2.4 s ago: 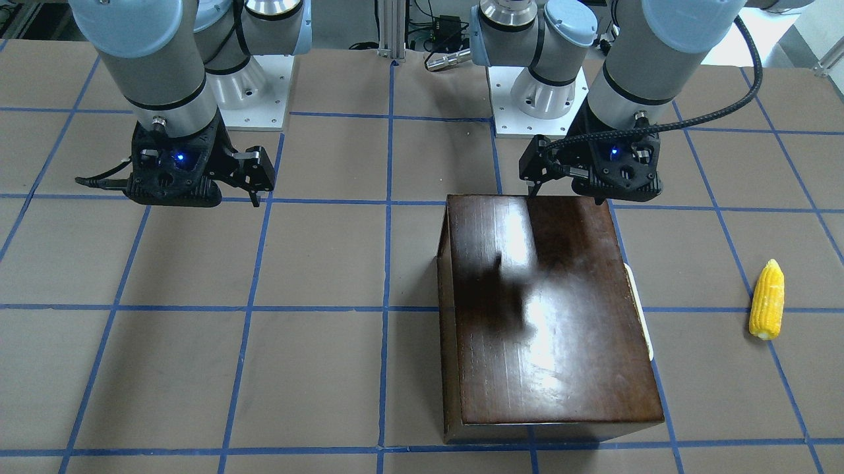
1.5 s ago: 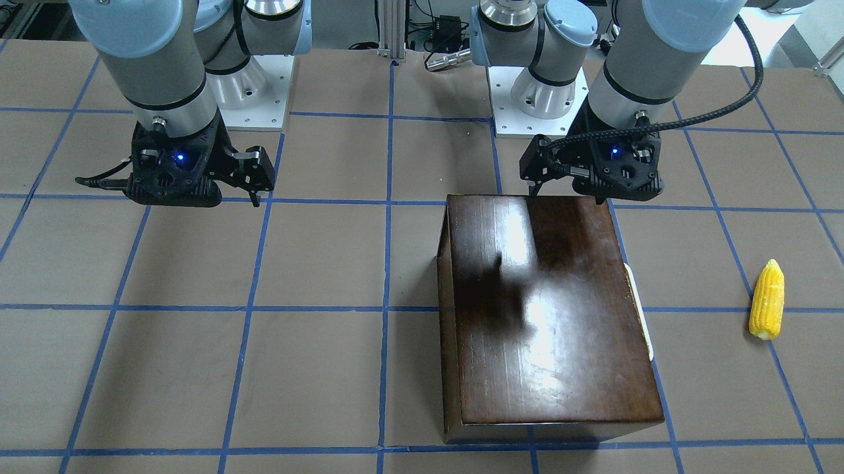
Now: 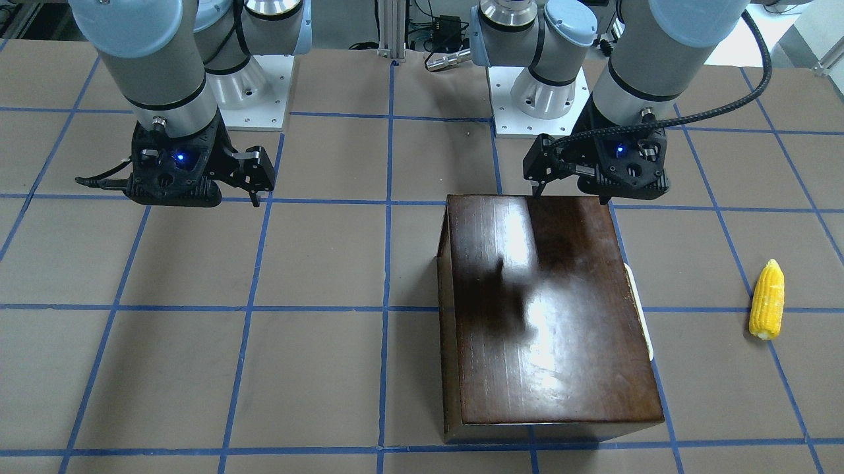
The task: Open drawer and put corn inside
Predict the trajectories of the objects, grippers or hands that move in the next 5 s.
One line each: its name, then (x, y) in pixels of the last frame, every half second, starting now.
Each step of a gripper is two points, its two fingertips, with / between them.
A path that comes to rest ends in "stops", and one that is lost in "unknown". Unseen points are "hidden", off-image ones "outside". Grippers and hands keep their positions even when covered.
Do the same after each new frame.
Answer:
robot's left gripper: (598, 200)/(537, 195) (610, 202)/(549, 197) (676, 217)/(615, 215) (733, 242)/(677, 235) (730, 275)/(683, 262) (704, 305)/(665, 292) (682, 320)/(647, 308) (668, 327)/(637, 315) (659, 331)/(629, 320) stops

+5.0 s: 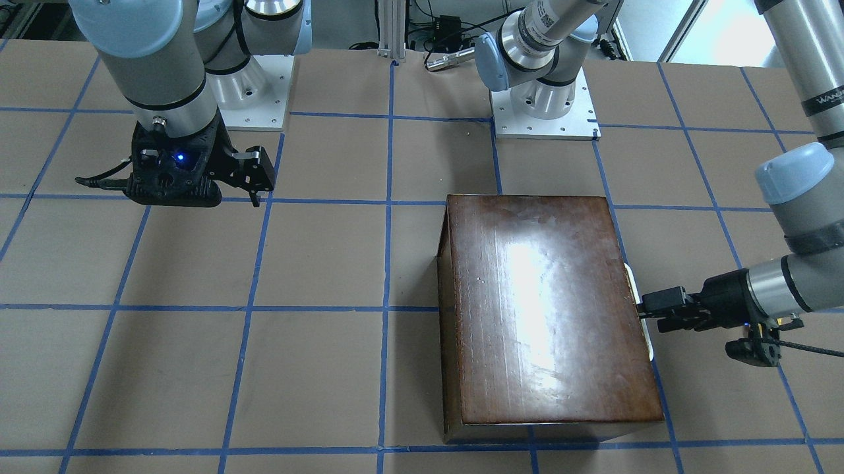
wooden drawer with white handle: (554, 312) (559, 312) (575, 312) (588, 312) (595, 312) (604, 312) (612, 312) (620, 312) (628, 312) (632, 312) (637, 312)
robot's left gripper: (654, 326)/(624, 316) (666, 326)/(634, 316) (683, 324)/(649, 315) (697, 324)/(662, 316) (708, 328)/(671, 318) (715, 329)/(678, 319) (729, 326)/(690, 317) (739, 328)/(700, 317) (742, 329)/(702, 318) (754, 328)/(711, 317) (781, 321)/(734, 311)

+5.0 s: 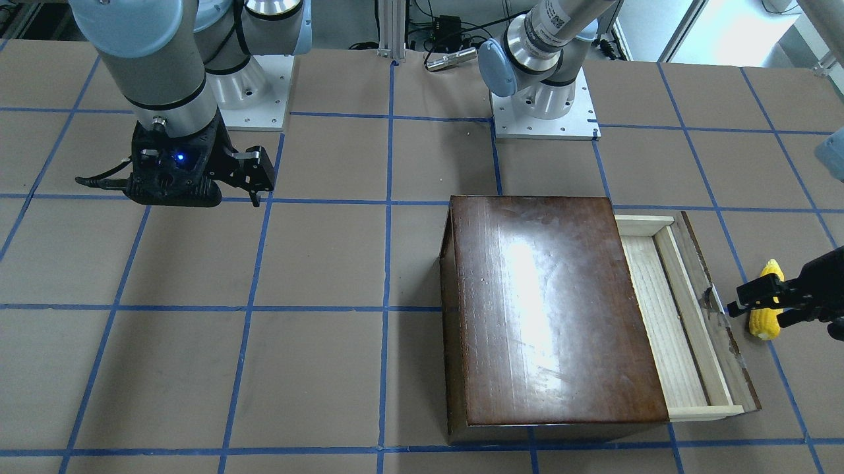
yellow corn cob: (766, 300) (766, 300) (766, 300) (766, 300) (766, 300) (768, 301) (783, 296) (815, 284) (833, 275) (807, 275) (780, 275)
robot's left gripper: (780, 321)/(734, 311) (824, 307)/(776, 294) (823, 301)/(777, 282) (796, 307)/(751, 288) (790, 311)/(746, 290) (784, 313)/(743, 293) (783, 306)/(763, 297) (819, 300)/(797, 291) outside/(830, 274) (841, 263)/(823, 259) (783, 276)/(766, 274)

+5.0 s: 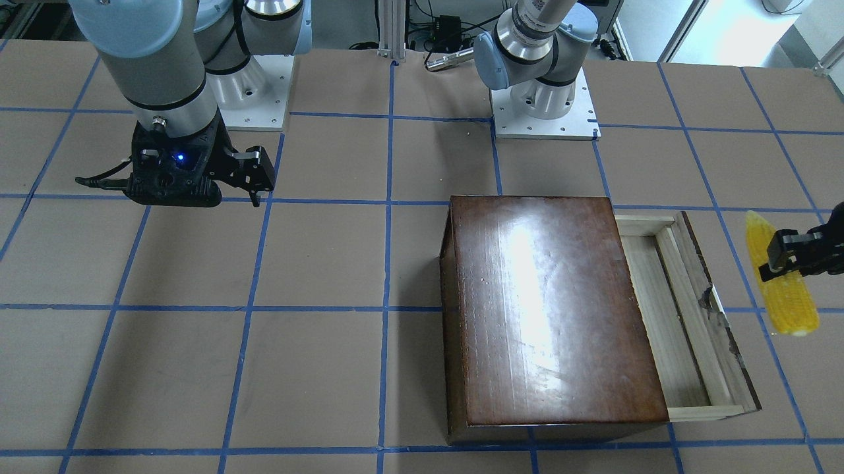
yellow corn cob: (781, 275) (734, 288) (702, 297) (683, 305) (673, 313) (667, 320) (662, 325) stops
robot's left gripper: (783, 276)/(767, 274) (731, 290)/(716, 290) (692, 302)/(679, 302) (676, 309)/(663, 309) (672, 322)/(660, 322) (680, 328)/(646, 328) (704, 318)/(656, 318) (709, 293)/(654, 292) (657, 274)/(594, 265) (607, 238)/(543, 227) (594, 214)/(533, 206)

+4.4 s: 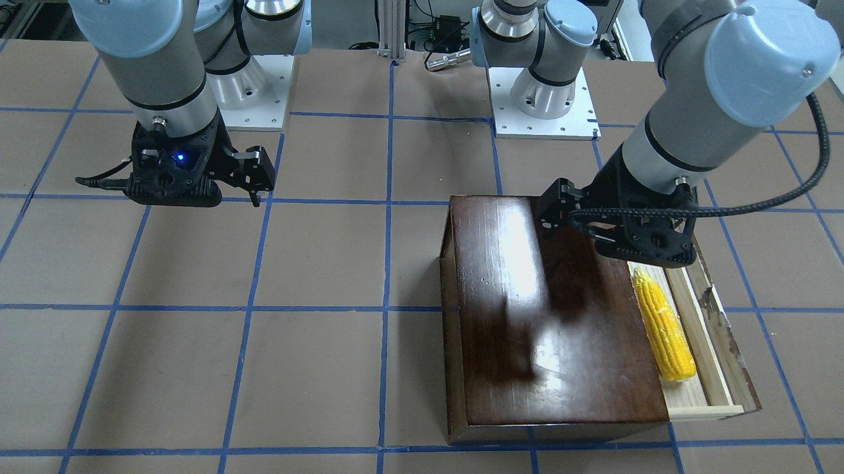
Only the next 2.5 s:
robot's left gripper: (610, 242)/(546, 231) (595, 216)/(534, 208) (589, 203)/(528, 196) (587, 191)/(527, 184) stops

